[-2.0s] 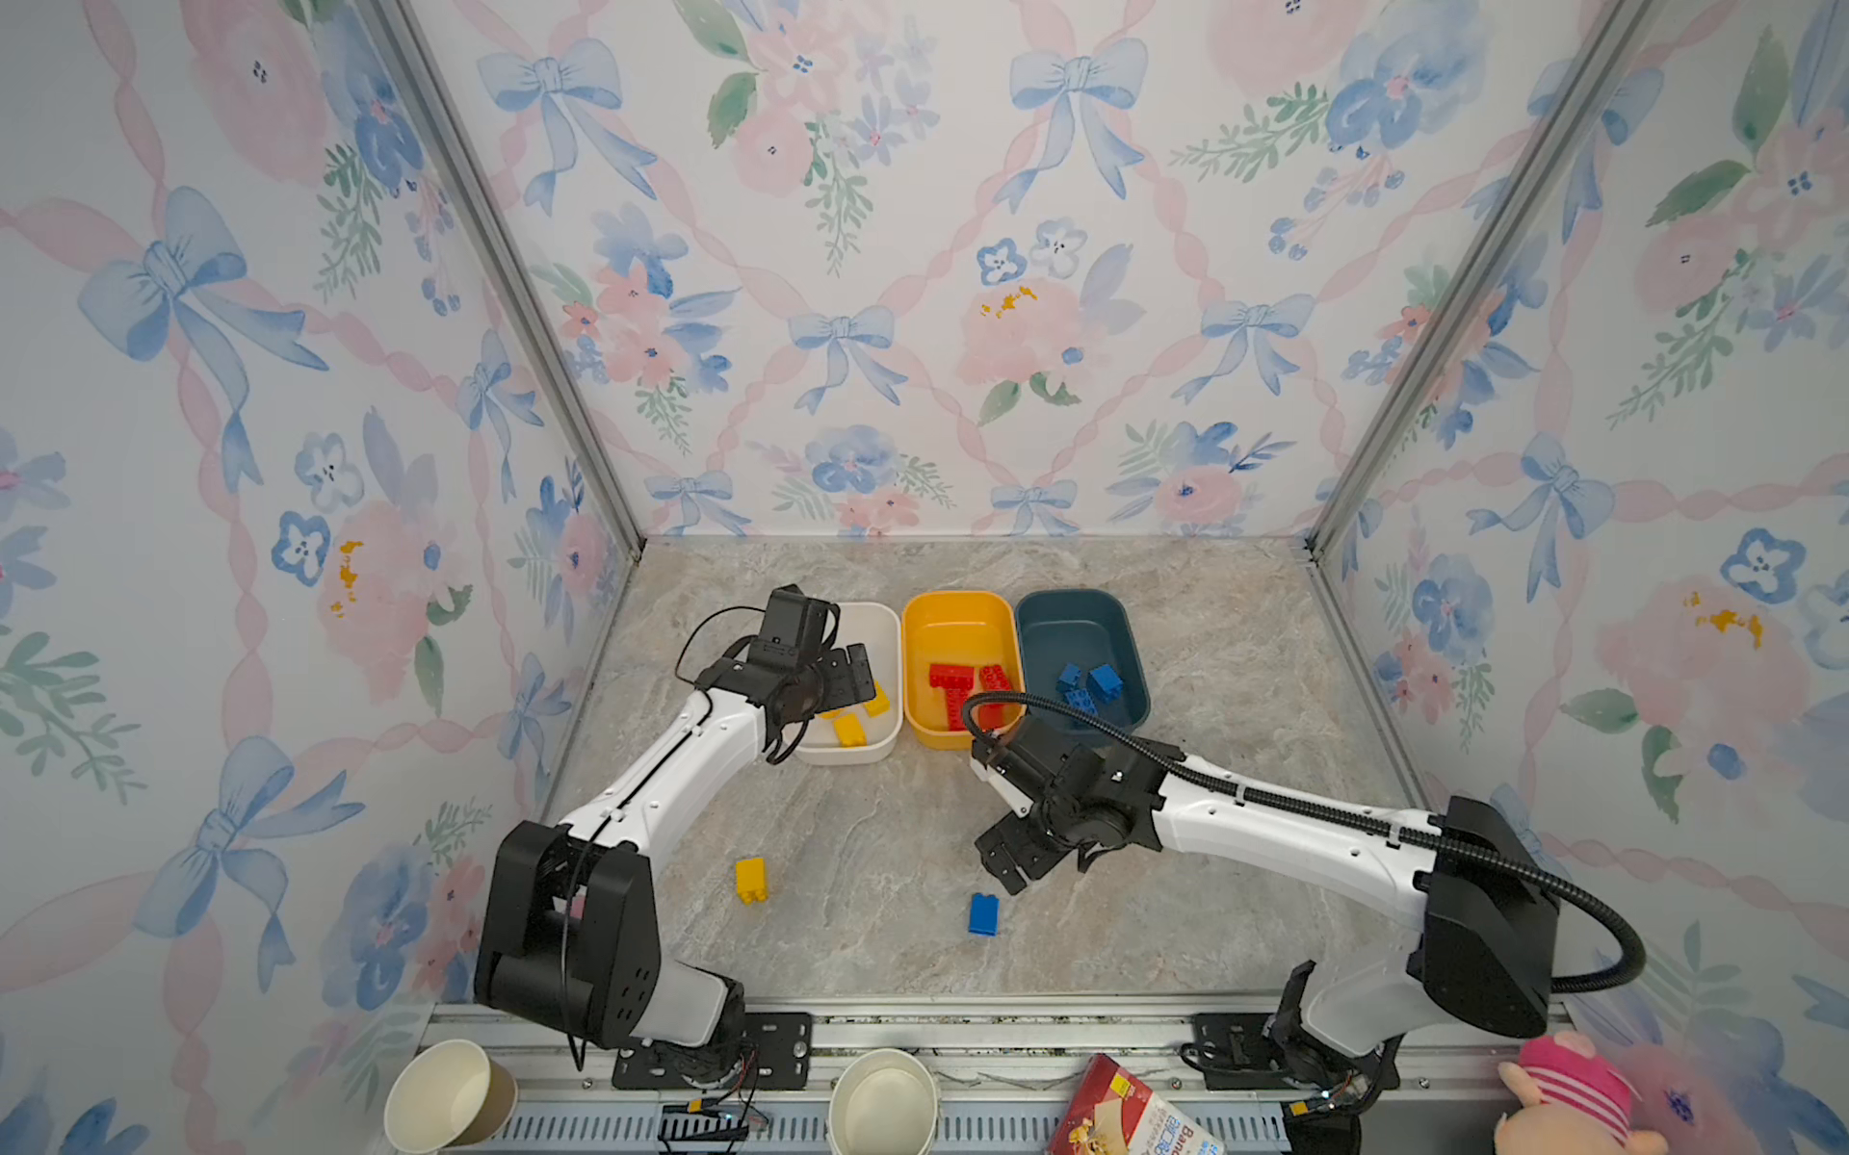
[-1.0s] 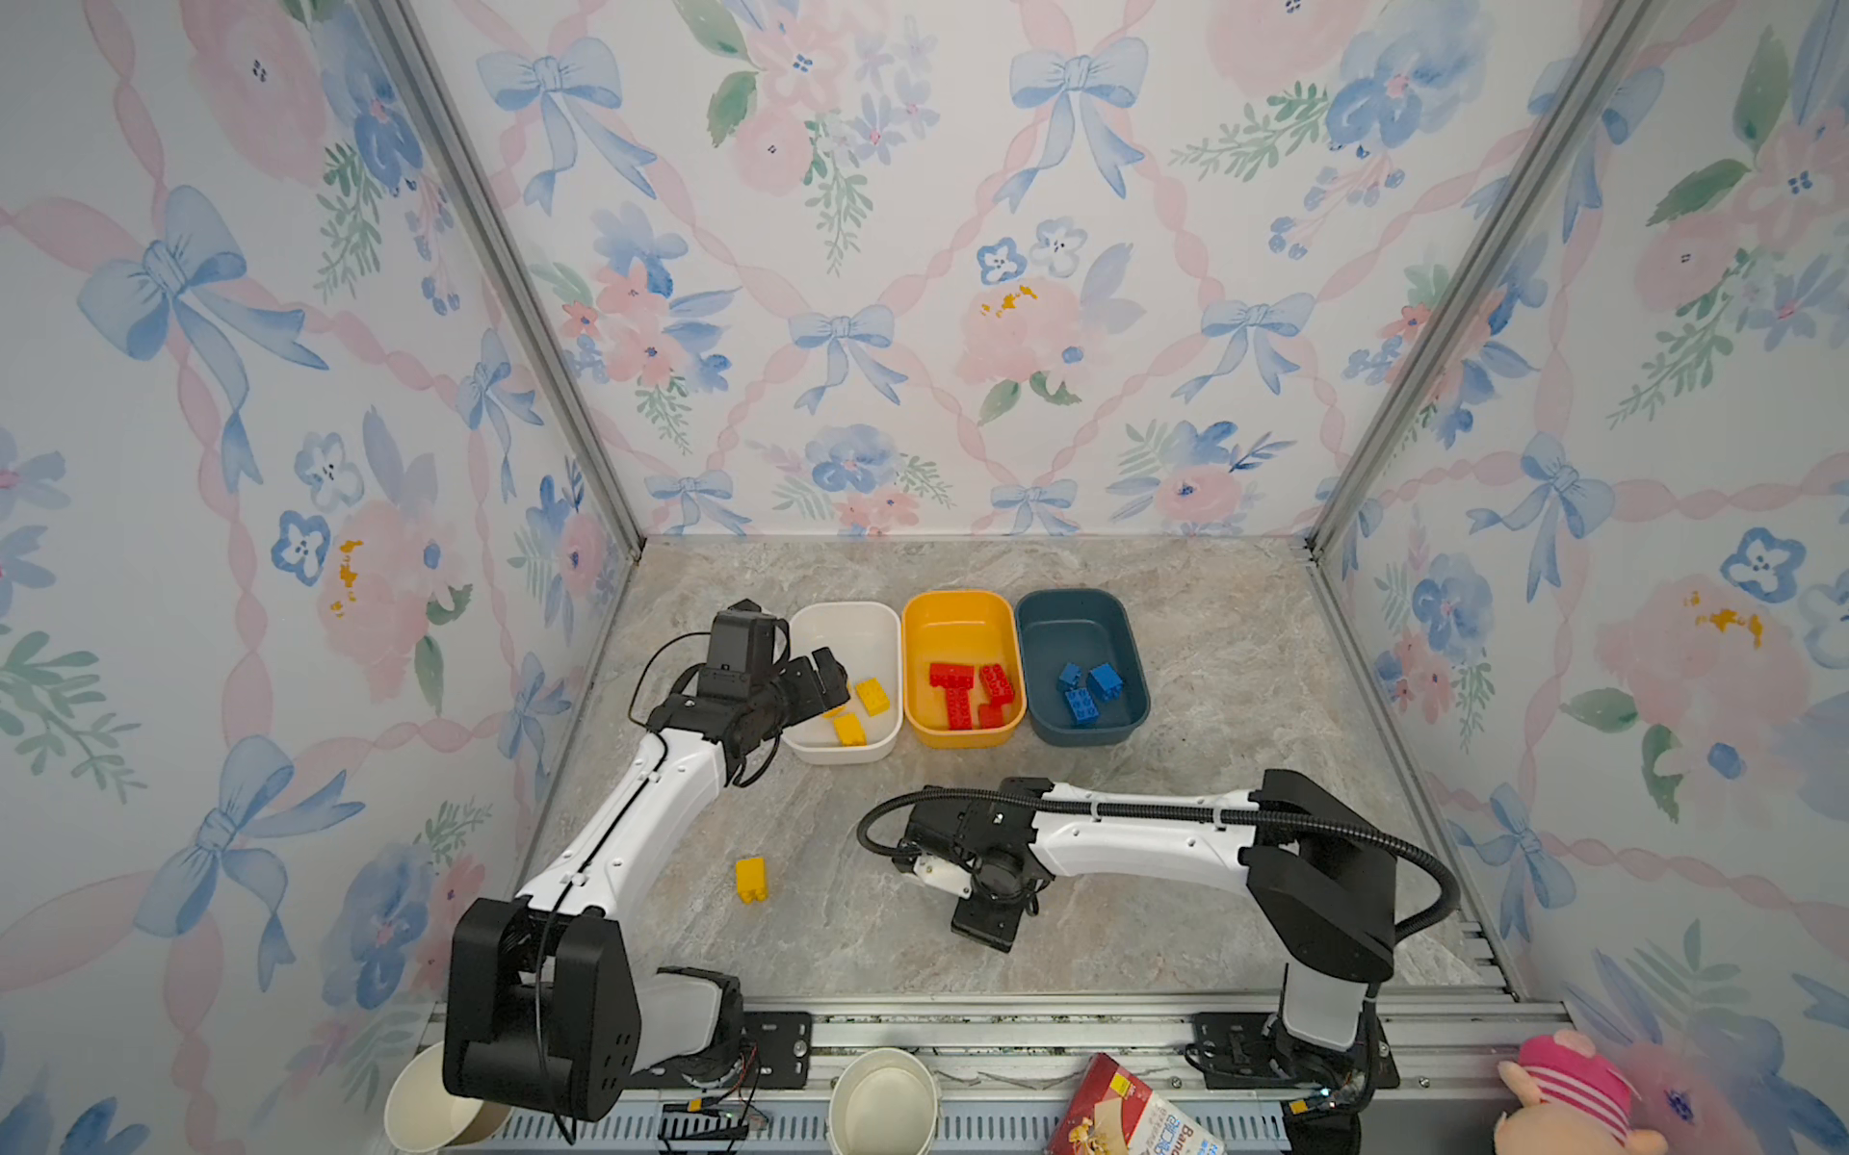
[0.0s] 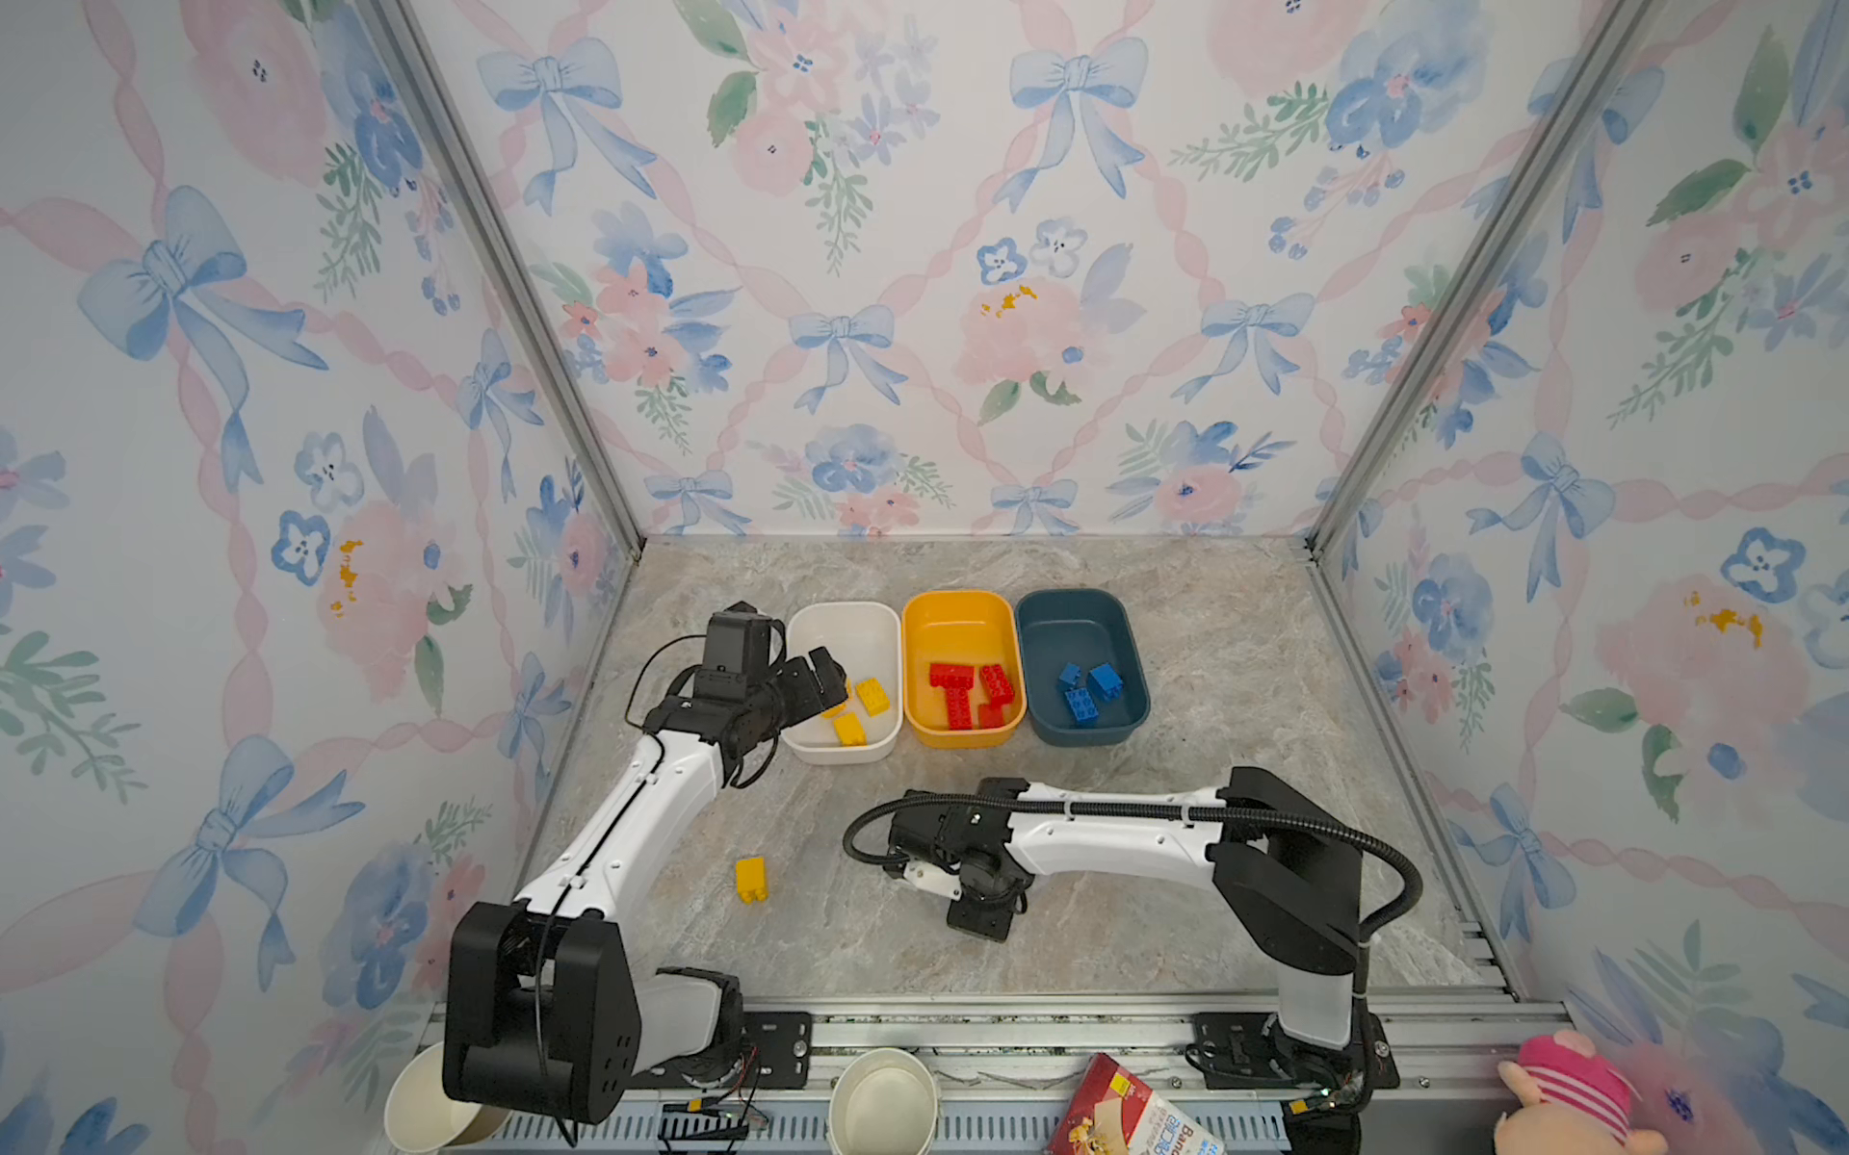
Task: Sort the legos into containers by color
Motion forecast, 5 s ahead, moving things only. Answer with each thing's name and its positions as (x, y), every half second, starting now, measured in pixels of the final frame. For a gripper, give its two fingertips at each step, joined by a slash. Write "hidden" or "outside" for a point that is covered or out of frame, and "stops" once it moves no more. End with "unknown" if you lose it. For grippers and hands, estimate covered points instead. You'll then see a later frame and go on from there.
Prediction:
robot's left gripper: (782, 705)/(842, 674) (784, 706)/(844, 675) (804, 721)/(865, 694) (821, 735)/(882, 713) (820, 745)/(882, 722) (819, 746)/(881, 723) (806, 761)/(868, 736) (751, 807)/(820, 773) (728, 873)/(798, 832) (734, 889)/(793, 854) (745, 894)/(786, 870)
robot's right gripper: (979, 930)/(987, 896) (986, 916)/(997, 882) (1023, 780)/(1048, 759) (1065, 672)/(1094, 665) (1061, 656)/(1089, 651) (1059, 643)/(1086, 639) (1050, 651)/(1094, 643) (1058, 652)/(1116, 643) (1058, 677)/(1121, 666) stops

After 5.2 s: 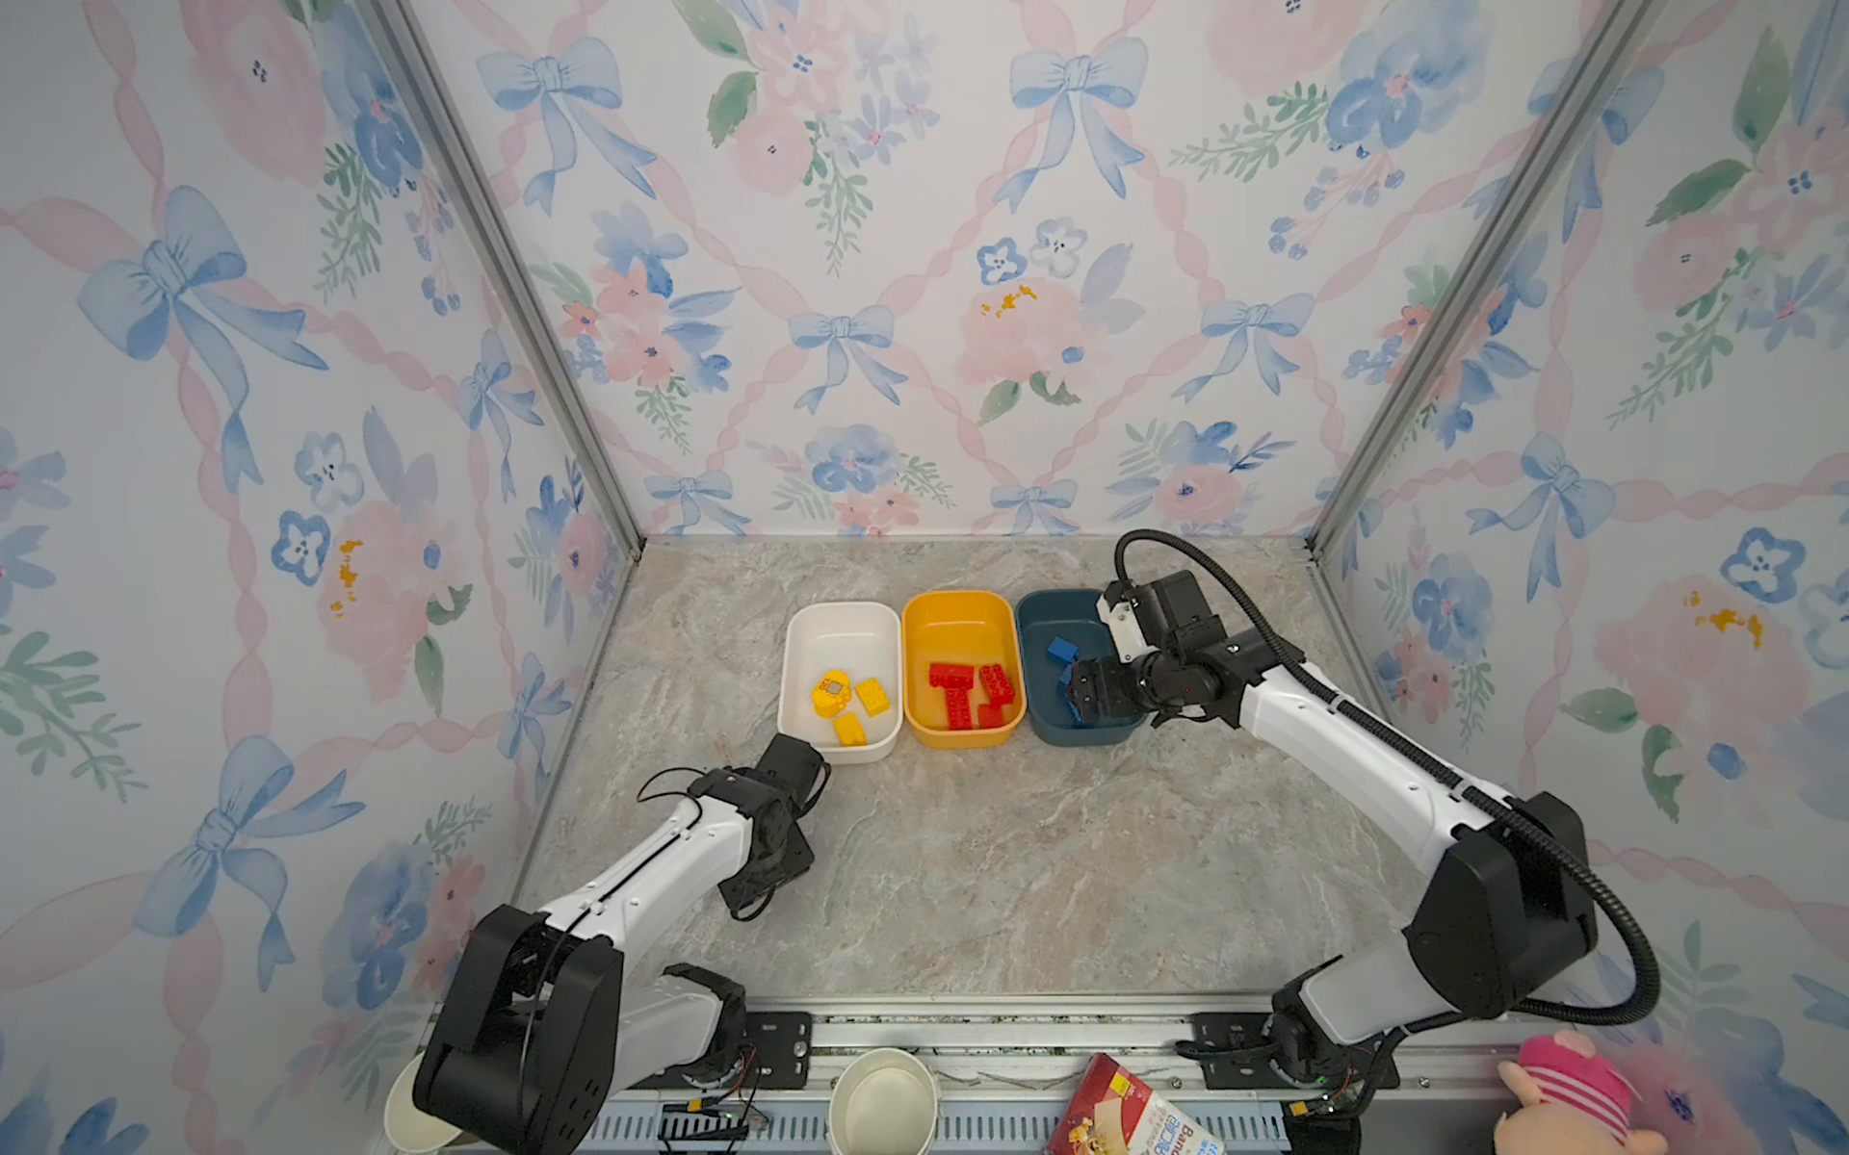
robot's left gripper: (750, 891)/(783, 871) (759, 879)/(780, 866) (763, 821)/(784, 808) (784, 733)/(806, 723) (837, 674)/(857, 668) (860, 649)/(880, 644) (851, 649)/(893, 640) (830, 642)/(894, 630) (772, 666)/(843, 652) (714, 681)/(787, 665) (701, 698)/(773, 684)
robot's right gripper: (1069, 693)/(1132, 682) (1071, 693)/(1135, 684) (1067, 698)/(1132, 689) (1065, 705)/(1130, 697) (1068, 715)/(1136, 709) (1072, 716)/(1140, 710) (1073, 719)/(1142, 713) (1082, 714)/(1151, 710) (1141, 695)/(1213, 695) (1197, 702)/(1271, 705) (1194, 692)/(1265, 694)

